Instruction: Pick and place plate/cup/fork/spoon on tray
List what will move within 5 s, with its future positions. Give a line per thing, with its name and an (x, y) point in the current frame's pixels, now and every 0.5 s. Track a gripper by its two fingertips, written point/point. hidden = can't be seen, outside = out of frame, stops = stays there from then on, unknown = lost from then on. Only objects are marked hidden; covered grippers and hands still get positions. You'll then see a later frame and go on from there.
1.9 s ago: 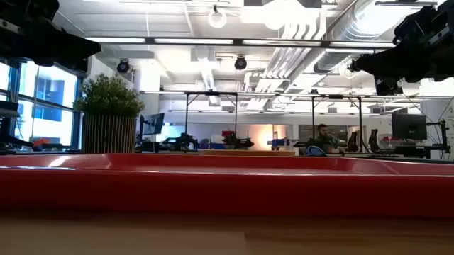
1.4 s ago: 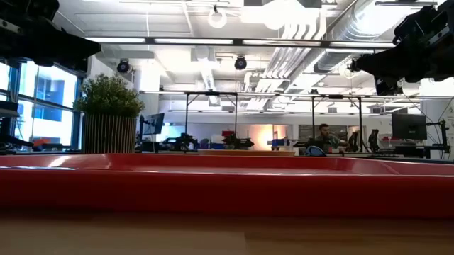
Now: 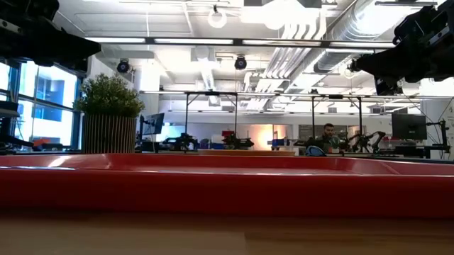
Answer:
robot's left gripper: (97, 48)/(97, 48) (97, 48)/(97, 48) (97, 47)/(97, 47) (105, 10)/(105, 10) (108, 14)/(108, 14) (119, 61)/(119, 60) (119, 83)/(120, 83) (121, 70)/(122, 70) stops
robot's right gripper: (356, 66)/(356, 66) (356, 66)/(356, 66) (356, 65)/(356, 66) (356, 66)/(356, 66) (356, 44)/(356, 44) (347, 57)/(347, 57) (347, 84)/(347, 84) (337, 91)/(338, 92) (327, 101)/(334, 107) (308, 138)/(317, 140) (287, 152)/(295, 154)

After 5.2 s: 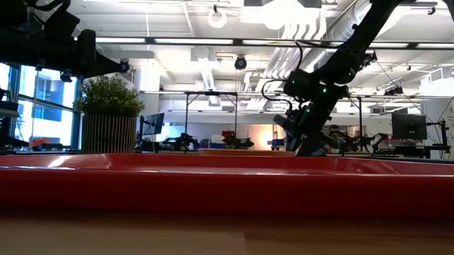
red tray: (228, 183) (228, 183) (228, 183) (228, 184) (226, 187) (226, 189) (226, 190) (225, 195) (225, 203) (224, 207) (224, 207)
orange plate: (246, 155) (251, 155) (245, 151) (234, 142) (228, 129) (228, 110) (231, 116) (223, 112) (213, 104) (206, 115) (206, 154)
robot's left gripper: (121, 67)/(122, 67) (121, 67)/(121, 67) (122, 63)/(122, 63) (122, 65)/(123, 65) (124, 61)/(125, 60) (126, 50)/(127, 50) (127, 56)/(127, 55) (135, 76)/(137, 70) (140, 63)/(139, 51) (139, 57)/(140, 46) (140, 61)/(140, 53)
robot's right gripper: (287, 161)/(295, 163) (289, 162)/(290, 162) (278, 154)/(278, 154) (265, 140)/(265, 140) (256, 117)/(256, 117) (259, 103)/(259, 103) (261, 107)/(261, 107) (244, 82)/(244, 82) (257, 86)/(257, 86) (244, 75)/(244, 75) (249, 116)/(249, 116)

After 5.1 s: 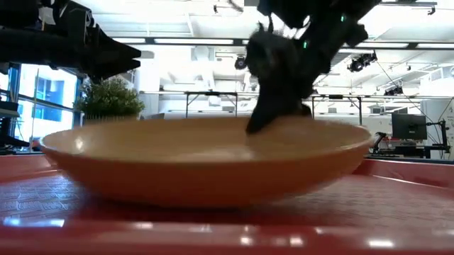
red tray: (224, 207) (224, 207) (224, 207) (221, 205) (210, 192) (211, 180) (238, 181) (262, 179) (246, 177) (230, 174) (229, 173)
orange plate: (206, 161) (189, 167) (186, 166) (194, 165) (204, 161) (210, 158) (225, 159) (255, 160) (240, 159) (224, 158) (222, 157)
robot's left gripper: (140, 62)/(140, 54) (140, 66)/(140, 57) (139, 71)/(140, 63) (139, 76)/(142, 70) (139, 77)/(142, 71) (139, 76)/(142, 71) (139, 75)/(142, 71) (138, 74)/(142, 70) (138, 73)/(142, 68) (137, 72)/(142, 68) (137, 82)/(142, 78)
robot's right gripper: (250, 133)/(250, 133) (244, 144)/(250, 152) (267, 146)/(272, 152) (265, 161)/(270, 163) (264, 164)/(270, 164) (283, 170)/(282, 168) (359, 154)/(362, 154) (391, 172)/(391, 171) (337, 167)/(336, 165) (311, 173)/(309, 171) (320, 139)/(324, 138)

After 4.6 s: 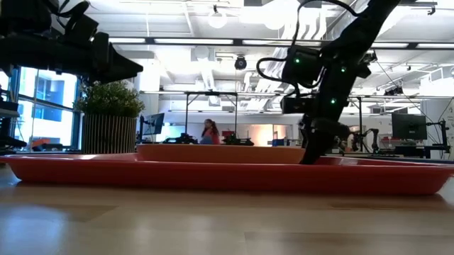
robot's left gripper: (137, 72)/(142, 68) (136, 90)/(140, 87) (138, 92)/(140, 86) (147, 40)/(147, 30) (111, 67)/(110, 57) (49, 91)/(36, 83) outside outside outside outside outside
robot's right gripper: (306, 171)/(304, 168) (330, 136)/(336, 135) (315, 123)/(323, 122) (296, 83)/(302, 85) (294, 85)/(298, 87) (285, 79)/(289, 80) (262, 87)/(264, 91) (250, 107)/(252, 111) (271, 89)/(274, 92) (283, 84)/(286, 87) (285, 86)/(288, 89)

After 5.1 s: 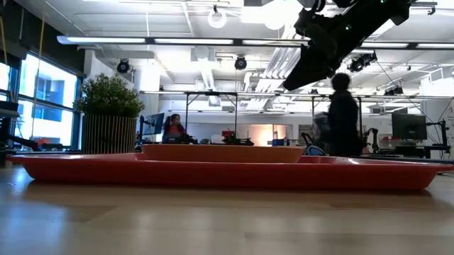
orange cup: hidden hidden hidden hidden hidden hidden hidden hidden (145, 128) (143, 137) (144, 137)
robot's left gripper: outside outside outside outside outside outside outside (100, 70)/(100, 70) (139, 115)/(139, 115) (140, 126)/(141, 126) (155, 111)/(158, 109)
robot's right gripper: (285, 86)/(288, 89) (283, 82)/(286, 85) (276, 66)/(279, 72) (272, 59)/(275, 66) (272, 59)/(275, 67) (274, 62)/(277, 69) (281, 62)/(283, 69) (308, 71)/(311, 72) (357, 97)/(363, 98) (374, 104)/(380, 105) (422, 155)/(430, 155)

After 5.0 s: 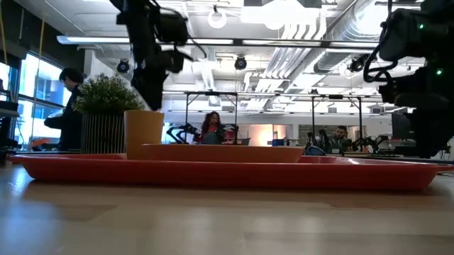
pink plastic fork: hidden hidden hidden (382, 138) (360, 153) (342, 166) (339, 169) stops
robot's left gripper: (155, 111)/(158, 109) (175, 59)/(179, 53) (201, 52)/(206, 49) (214, 35)/(221, 31) (217, 50)/(225, 49) (216, 55)/(222, 56) (220, 53)/(225, 53) (232, 34)/(236, 31) stops
robot's right gripper: (422, 155)/(430, 155) (453, 173)/outside outside (370, 130)/(370, 130) (338, 139)/(340, 140) (324, 153)/(334, 158) (404, 106)/(401, 121) outside outside outside outside

